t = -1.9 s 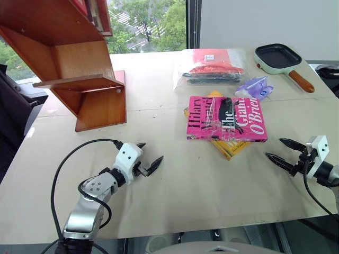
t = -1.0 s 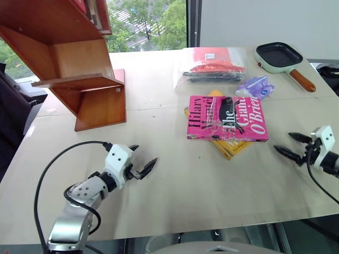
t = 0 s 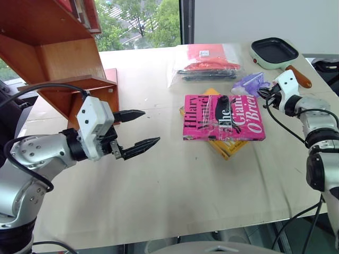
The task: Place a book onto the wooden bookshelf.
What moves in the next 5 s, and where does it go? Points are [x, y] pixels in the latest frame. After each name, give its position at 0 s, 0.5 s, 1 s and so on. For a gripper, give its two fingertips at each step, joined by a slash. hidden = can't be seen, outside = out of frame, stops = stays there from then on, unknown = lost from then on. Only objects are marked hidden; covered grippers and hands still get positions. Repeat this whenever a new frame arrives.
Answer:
pink book: [224, 117] [222, 117] [218, 118] [215, 121] [212, 124] [212, 126] [216, 129] [219, 131] [224, 132] [229, 132] [231, 132]
left gripper: [145, 113]/[160, 138] [146, 116]/[162, 140] [146, 115]/[162, 139] [148, 117]/[163, 142] [148, 123]/[161, 147] [145, 134]/[157, 158] [166, 143]/[181, 152] [180, 143]/[193, 143] [189, 140]/[198, 138] [197, 137]/[202, 134] [207, 144]/[212, 139]
right gripper: [260, 89]/[257, 92] [249, 87]/[247, 88] [248, 92]/[246, 94] [249, 101]/[248, 103] [251, 112]/[249, 115] [250, 117]/[249, 120] [270, 123]/[264, 133] [280, 136]/[269, 156] [283, 143]/[270, 164] [285, 150]/[270, 172] [287, 155]/[273, 179]

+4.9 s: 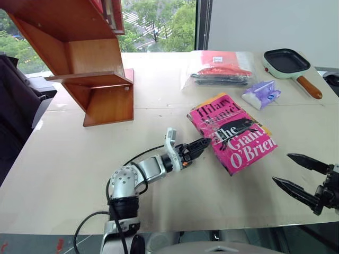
pink book: [231, 132] [230, 130] [183, 104] [189, 67] [175, 47] [118, 57] [86, 65] [75, 69] [63, 71] [58, 71] [58, 71]
left gripper: [206, 144]/[211, 139] [212, 142]/[216, 136] [176, 124]/[179, 119] [170, 92]/[175, 91] [151, 53]/[153, 57] [96, 56]/[96, 62] [65, 61]/[64, 68] [56, 65]/[56, 73] [47, 67]/[47, 75] [41, 67]/[54, 72] [67, 81]/[90, 86]
right gripper: [287, 155]/[272, 178] [289, 157]/[274, 183] [285, 151]/[272, 179] [274, 140]/[263, 168] [264, 114]/[256, 140] [251, 91]/[248, 113] [239, 76]/[237, 98] [226, 69]/[224, 90] [219, 67]/[217, 87] [217, 68]/[214, 89] [230, 84]/[224, 104]

